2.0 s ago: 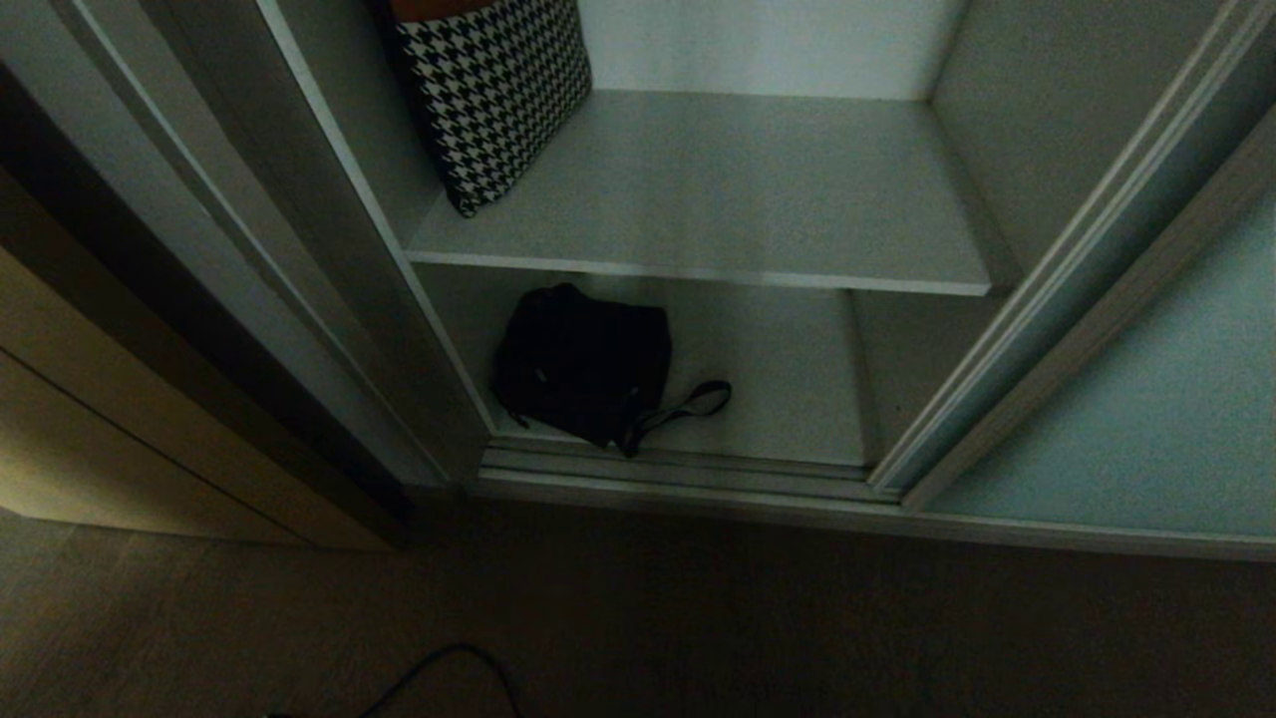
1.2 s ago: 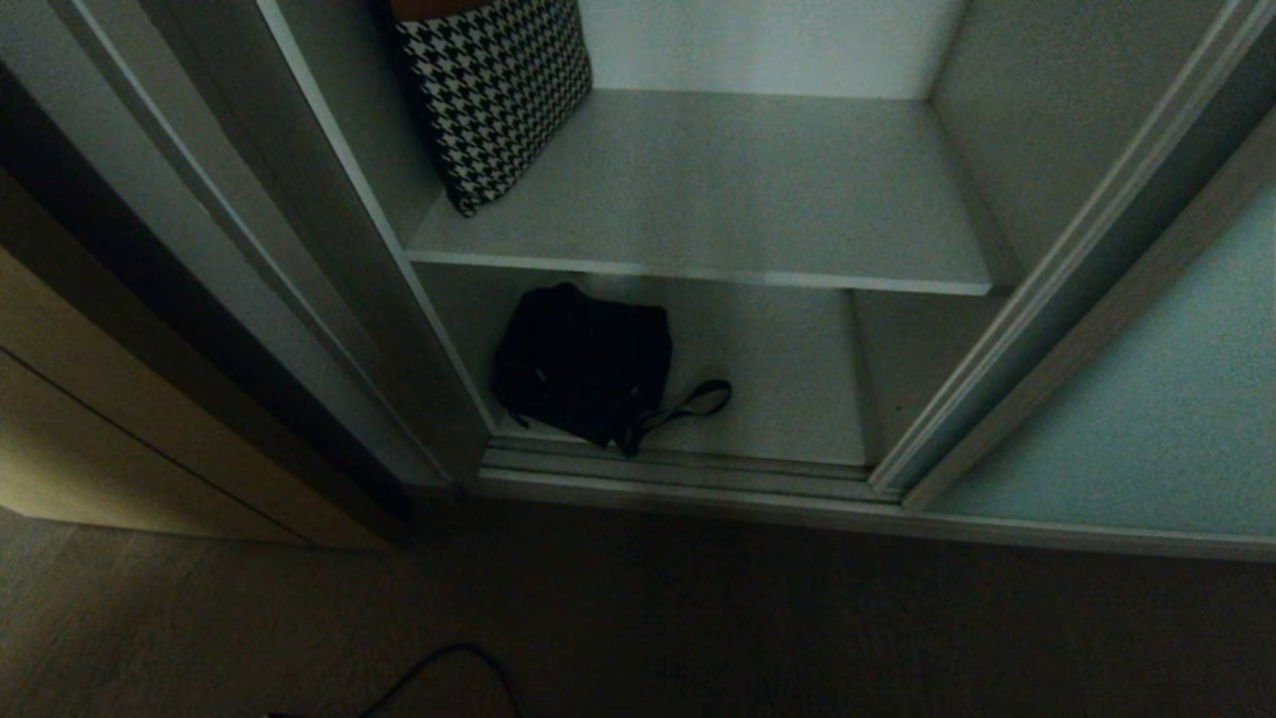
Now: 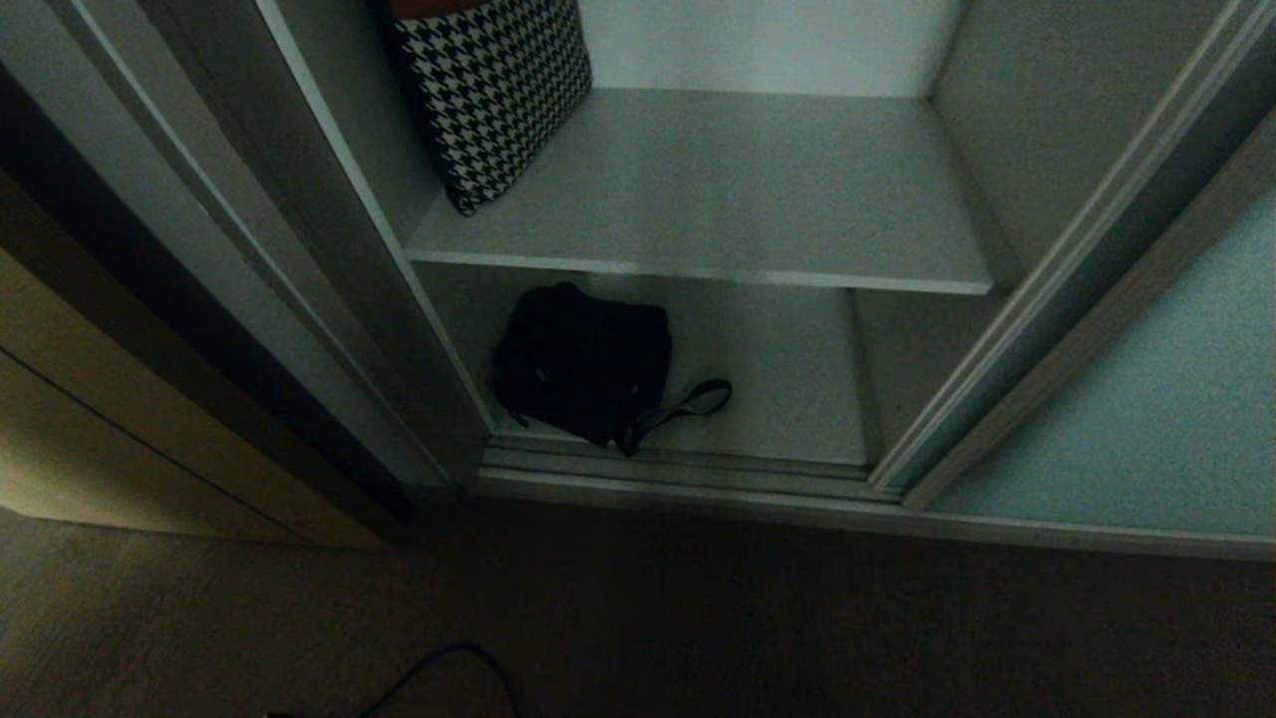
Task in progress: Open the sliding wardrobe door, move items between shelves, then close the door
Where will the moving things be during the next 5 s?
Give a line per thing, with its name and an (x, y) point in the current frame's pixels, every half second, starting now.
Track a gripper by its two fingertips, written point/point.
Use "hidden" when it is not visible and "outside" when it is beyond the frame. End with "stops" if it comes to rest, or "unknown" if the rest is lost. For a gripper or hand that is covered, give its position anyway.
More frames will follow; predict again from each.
pale blue sliding wardrobe door: (1154, 385) (1154, 385) (1154, 385) (1154, 385) (1151, 380) (1140, 355) (1131, 336) stops
robot gripper: outside outside outside outside outside (1223, 152)/(1231, 138) (1205, 143)/(1213, 130) (1247, 116)/(1253, 104) (1245, 117)/(1251, 105) (1232, 130)/(1238, 118) (1208, 148)/(1214, 136)

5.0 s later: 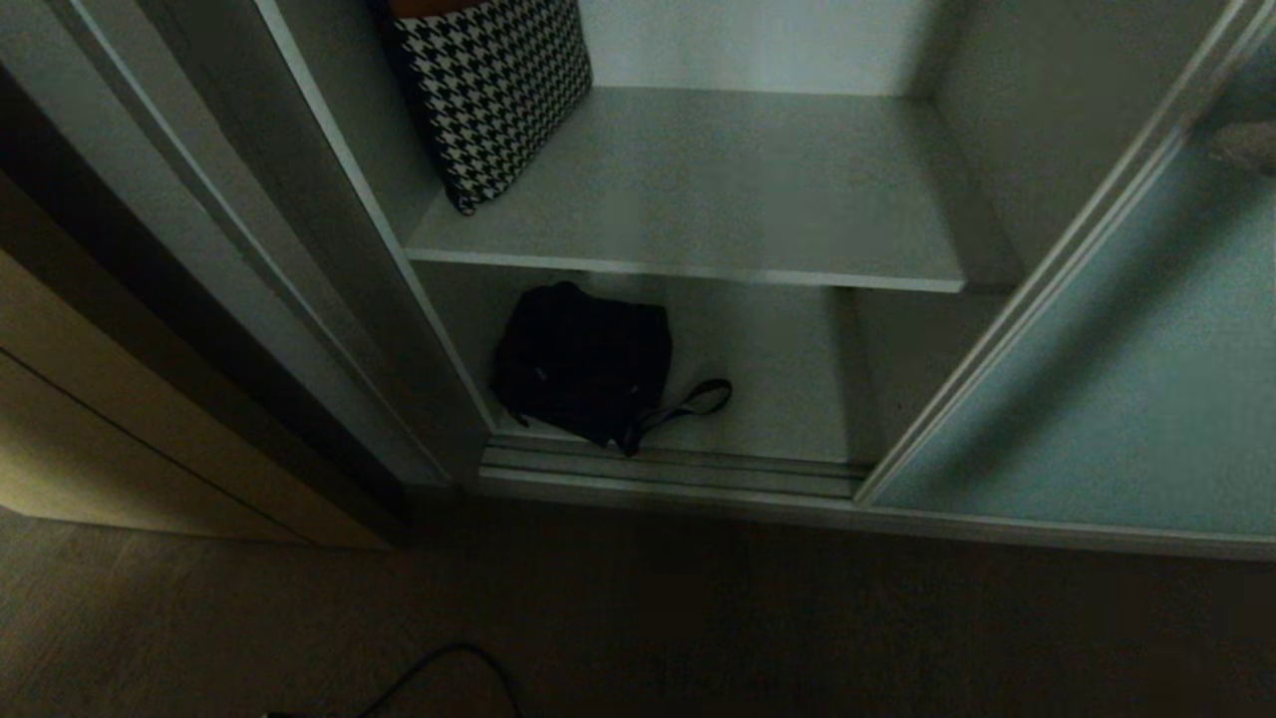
robot gripper: (1208, 148)/(1214, 136) (1197, 153)/(1203, 141) (1182, 160)/(1189, 148) (1167, 166)/(1175, 154) (1148, 164)/(1156, 150) (1201, 148)/(1207, 134) (1224, 140)/(1230, 128) (1208, 143)/(1214, 131) (1185, 155)/(1192, 142) (1156, 163)/(1164, 149) (1112, 161)/(1120, 147)

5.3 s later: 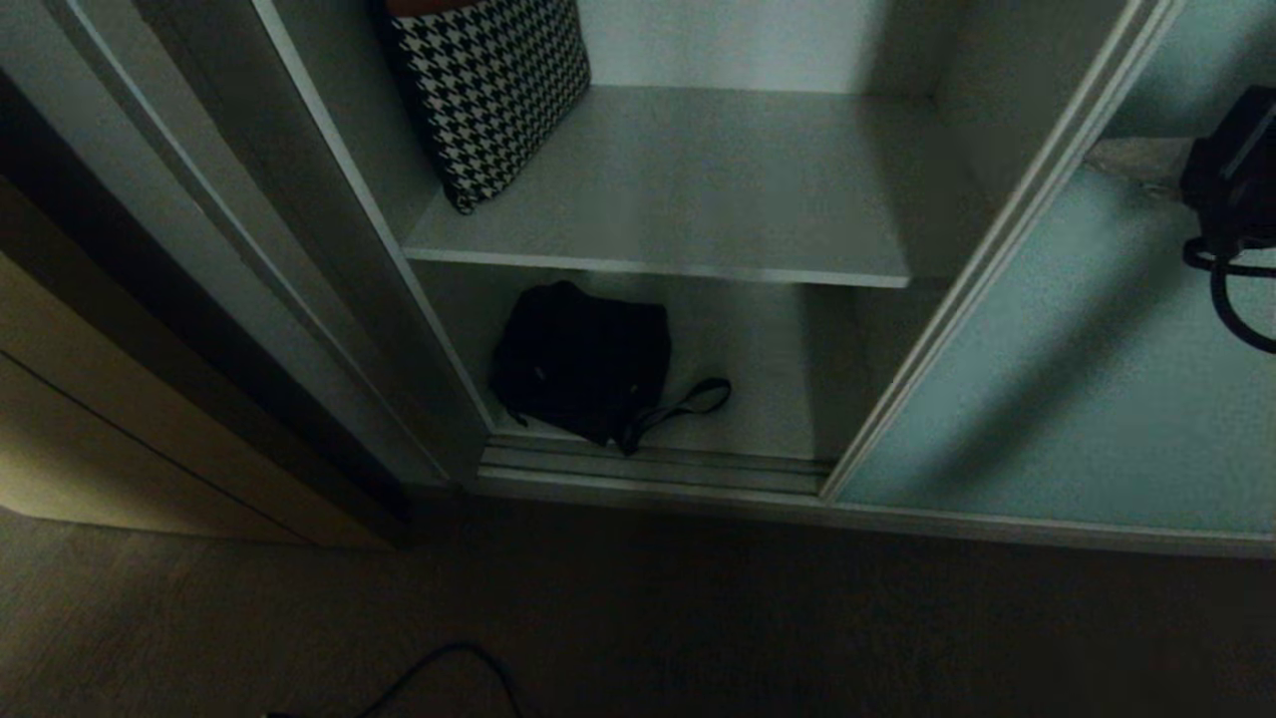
pale blue sliding wardrobe door: (1113, 307) (1079, 282) (1053, 273) (1041, 269) (1041, 269) (1042, 269) (1043, 269) (1042, 269) (1041, 269) (1035, 268) (1017, 264)
robot gripper: (1083, 160)/(1091, 146) (1016, 176)/(1026, 160) (1130, 135)/(1142, 115) (1133, 172)/(1144, 154) (1047, 180)/(1057, 163) (962, 188)/(969, 171) (895, 195)/(901, 179) (881, 201)/(887, 186) (867, 207)/(873, 193) (838, 213)/(843, 199) (785, 217)/(789, 202)

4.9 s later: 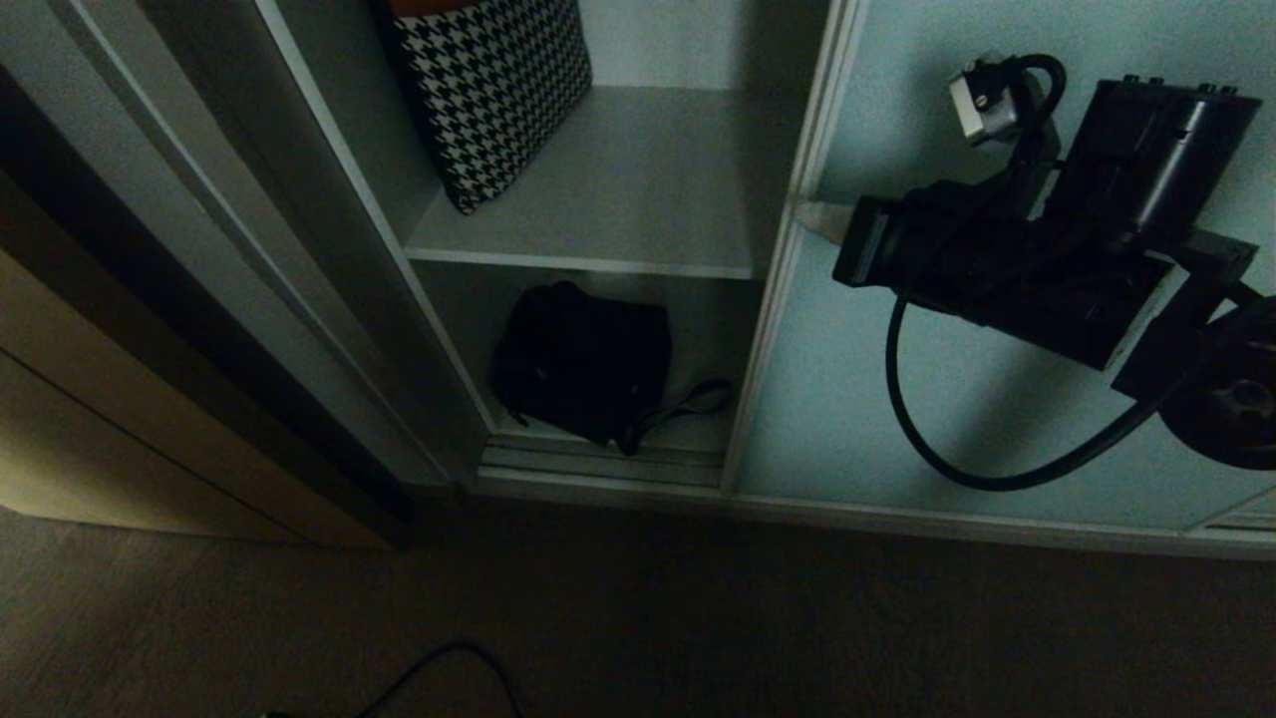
pale blue sliding wardrobe door: (1023, 265) (1002, 259) (991, 257) (988, 256) (987, 255) (987, 255) (987, 255) (987, 255) (987, 255) (980, 254) (963, 251)
robot gripper: (795, 217)/(800, 203) (774, 210)/(778, 194) (987, 136)/(995, 116) outside outside outside outside outside outside outside outside

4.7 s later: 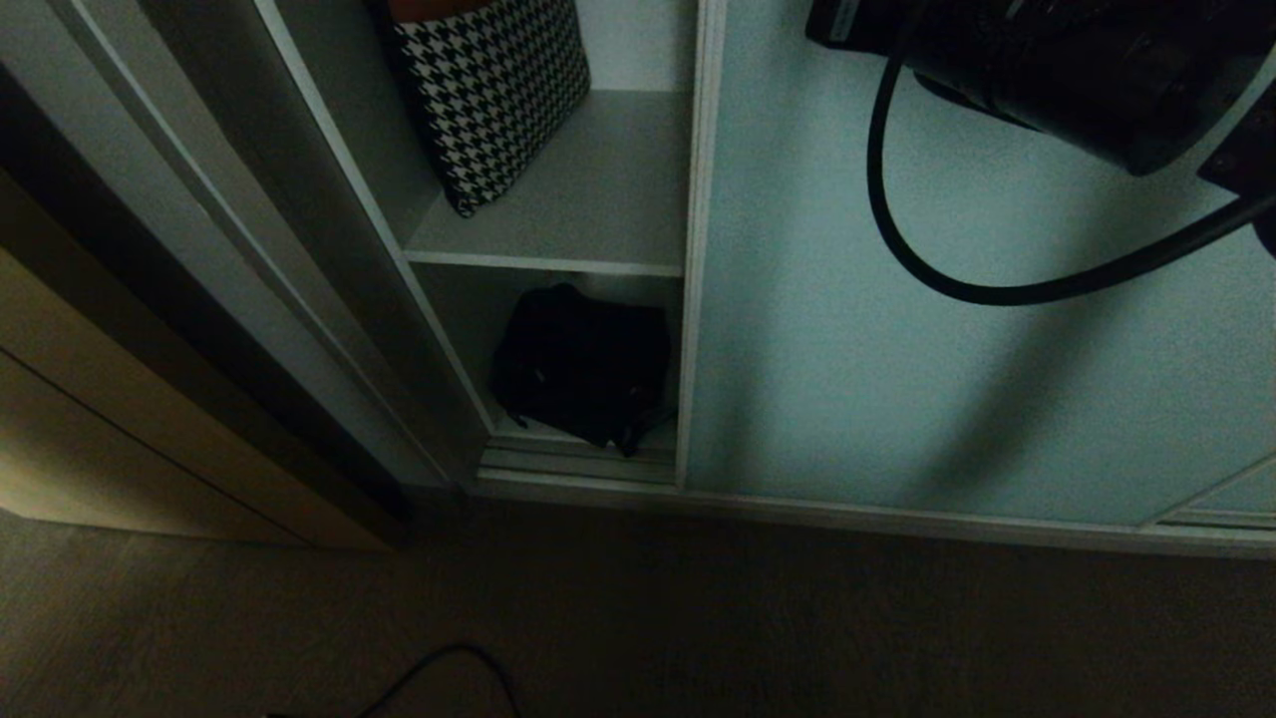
pale blue sliding wardrobe door: (977, 253) (956, 250) (948, 247) (940, 245) stops

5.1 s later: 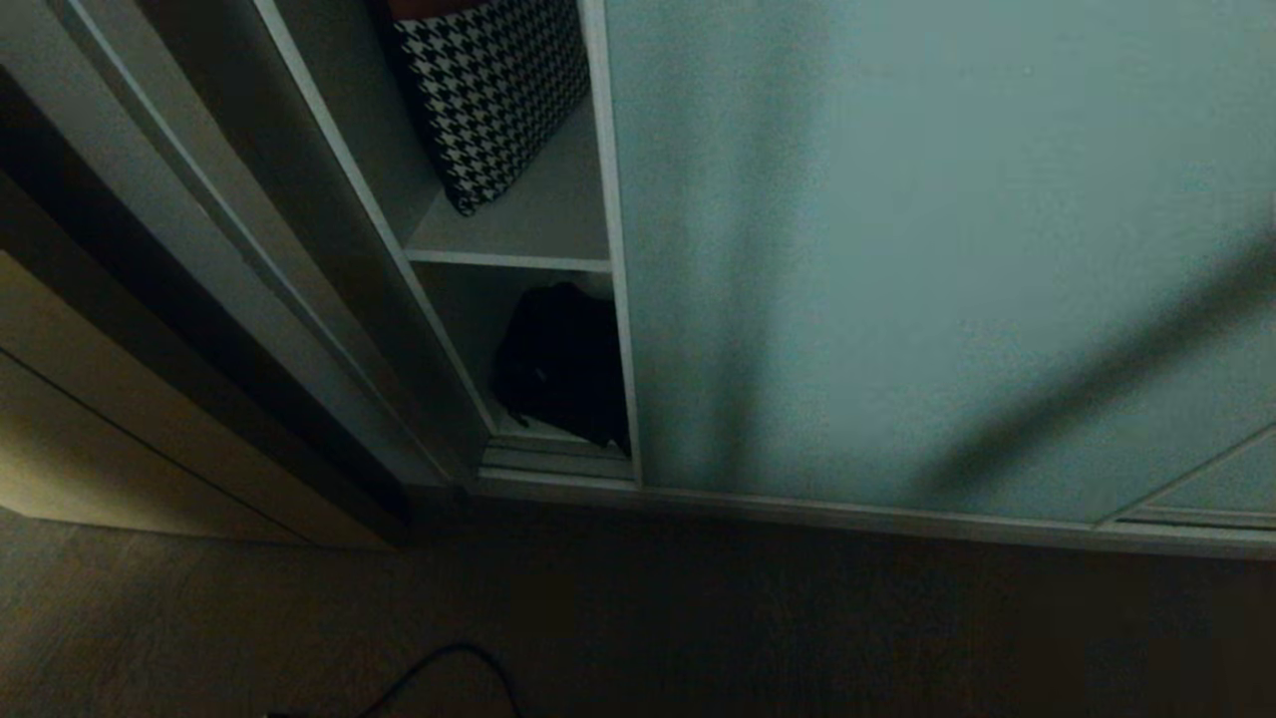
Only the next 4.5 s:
pale blue sliding wardrobe door: (937, 245) (937, 245) (937, 245) (937, 245) (937, 245) (933, 244) (917, 241) (882, 235) (841, 228) (810, 222)

